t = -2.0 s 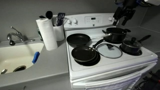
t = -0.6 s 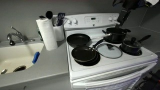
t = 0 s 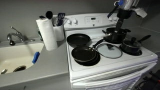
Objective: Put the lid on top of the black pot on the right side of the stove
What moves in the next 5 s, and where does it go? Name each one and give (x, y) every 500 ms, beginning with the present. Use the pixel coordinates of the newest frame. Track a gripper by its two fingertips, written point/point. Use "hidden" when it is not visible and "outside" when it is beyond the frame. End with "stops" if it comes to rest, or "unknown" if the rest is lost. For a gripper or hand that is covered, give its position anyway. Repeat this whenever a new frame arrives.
large glass lid with black knob: (110, 50) (110, 50) (110, 50) (110, 50) (110, 50) (110, 50) (109, 50) (110, 49) (112, 47) (114, 40) (116, 34)
gripper: (116, 30)/(114, 35) (113, 37)/(113, 42) (112, 43)/(112, 47) (112, 44)/(112, 48) (111, 43)/(109, 48) (109, 45)/(107, 49) (108, 46)/(107, 48) (108, 46)/(108, 48) (110, 43)/(109, 45) (111, 36)/(110, 38) (113, 30)/(112, 31)

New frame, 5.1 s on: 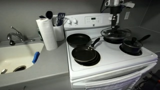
large glass lid with black knob: (116, 33) (119, 30) (122, 27) (124, 24) (119, 24) (116, 25) (114, 27) (115, 29) (117, 30) (119, 31) (120, 31)
gripper: (113, 29)/(113, 30) (120, 24)/(119, 25) (124, 21)/(123, 22) (124, 20)/(122, 21) (119, 21)/(117, 22) (116, 21)/(114, 22) (115, 24)/(113, 24) (116, 26)/(114, 26) (117, 26)/(116, 27) (119, 28)/(118, 29) (120, 28)/(118, 29)

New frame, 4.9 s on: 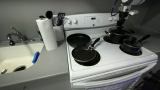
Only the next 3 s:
large glass lid with black knob: (120, 31) (119, 31) (118, 30) stops
gripper: (120, 28)/(118, 29) (120, 28)/(118, 29) (117, 27)/(116, 28) (116, 27)/(115, 28) (116, 25)/(114, 27) (120, 17)/(116, 20) (122, 12)/(118, 15)

